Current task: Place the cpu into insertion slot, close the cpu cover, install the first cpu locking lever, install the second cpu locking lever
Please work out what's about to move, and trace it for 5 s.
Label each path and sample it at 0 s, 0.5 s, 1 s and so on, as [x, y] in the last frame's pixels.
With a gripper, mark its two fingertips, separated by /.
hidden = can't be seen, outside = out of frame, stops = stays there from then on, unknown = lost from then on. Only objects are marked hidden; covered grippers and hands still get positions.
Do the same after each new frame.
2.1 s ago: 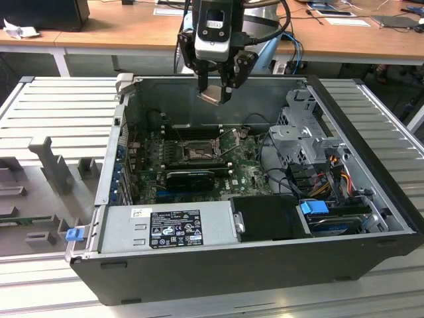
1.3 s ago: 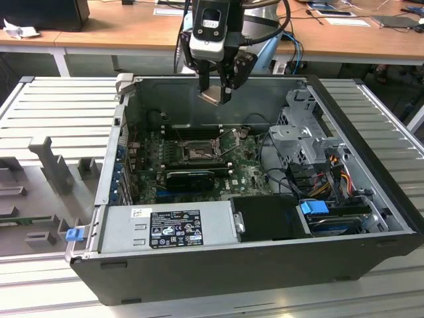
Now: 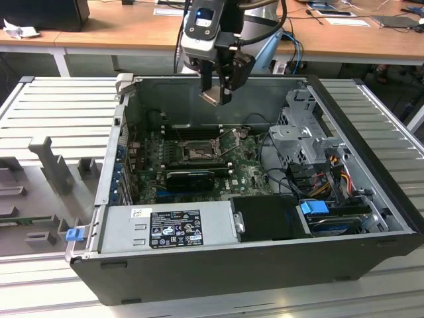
gripper: [224, 104]/[208, 92] [224, 104]/[209, 92] [224, 104]/[209, 92] [223, 105]/[210, 92] [223, 105]/[211, 93] [223, 107]/[212, 94] [222, 108]/[213, 94] [222, 108]/[214, 95] [221, 109]/[215, 95] [220, 110]/[216, 96] [219, 111]/[218, 97]

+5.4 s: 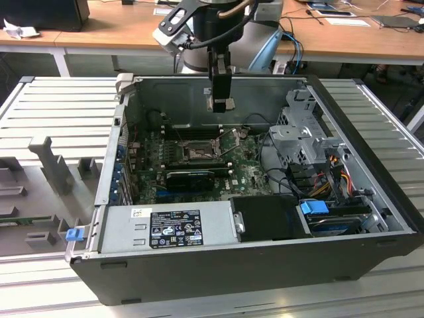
silver CPU chip: [220, 103] [220, 107] [217, 112] [213, 115] [212, 120] [211, 124] [210, 128] [209, 132] [207, 135] [206, 138] [204, 141]
gripper: [219, 112]/[217, 98] [219, 116]/[215, 102] [218, 120]/[215, 106] [213, 123]/[210, 109] [211, 127]/[209, 113] [211, 131]/[208, 117] [210, 135]/[207, 121] [209, 141]/[207, 127] [209, 145]/[206, 131] [208, 149]/[206, 135] [204, 150]/[202, 136]

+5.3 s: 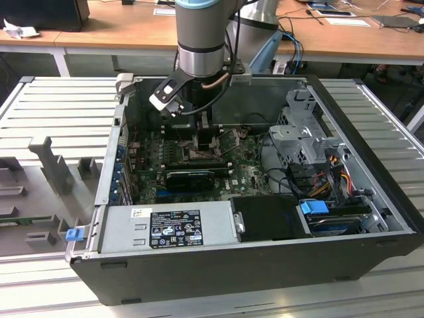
silver CPU chip: [203, 142] [202, 144] [201, 145] [200, 146] [199, 148] stops
gripper: [203, 151]/[201, 137] [201, 151]/[200, 137] [199, 152]/[198, 139] [199, 155]/[197, 141] [199, 156]/[197, 143] stops

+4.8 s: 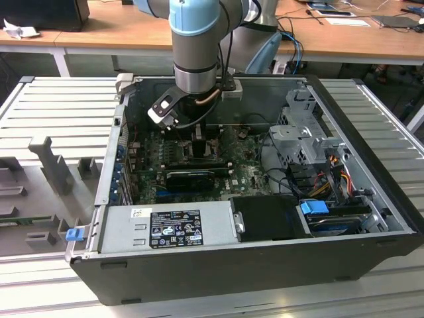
gripper: [198, 159]/[197, 145] [198, 158]/[197, 143] [199, 156]/[197, 141] [198, 153]/[198, 144] [198, 148]/[198, 148] [198, 147]/[198, 147] [198, 146]/[198, 146] [199, 145]/[199, 145] [201, 146]/[201, 146] [202, 145]/[202, 145] [202, 142]/[202, 141]

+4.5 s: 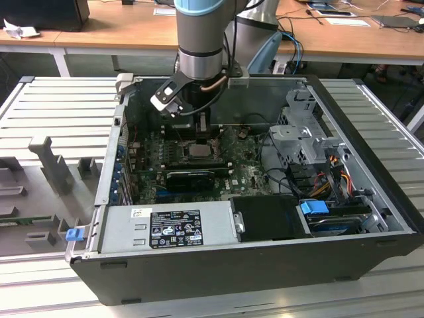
gripper: [202, 145]/[202, 145] [202, 142]/[202, 141] [206, 142]/[206, 141] [206, 139]/[206, 139] [210, 138]/[210, 138] [212, 133]/[211, 133] [219, 133]/[219, 132] [220, 130]/[220, 130] [225, 130]/[225, 130] [228, 130]/[228, 130] [231, 130]/[231, 130]

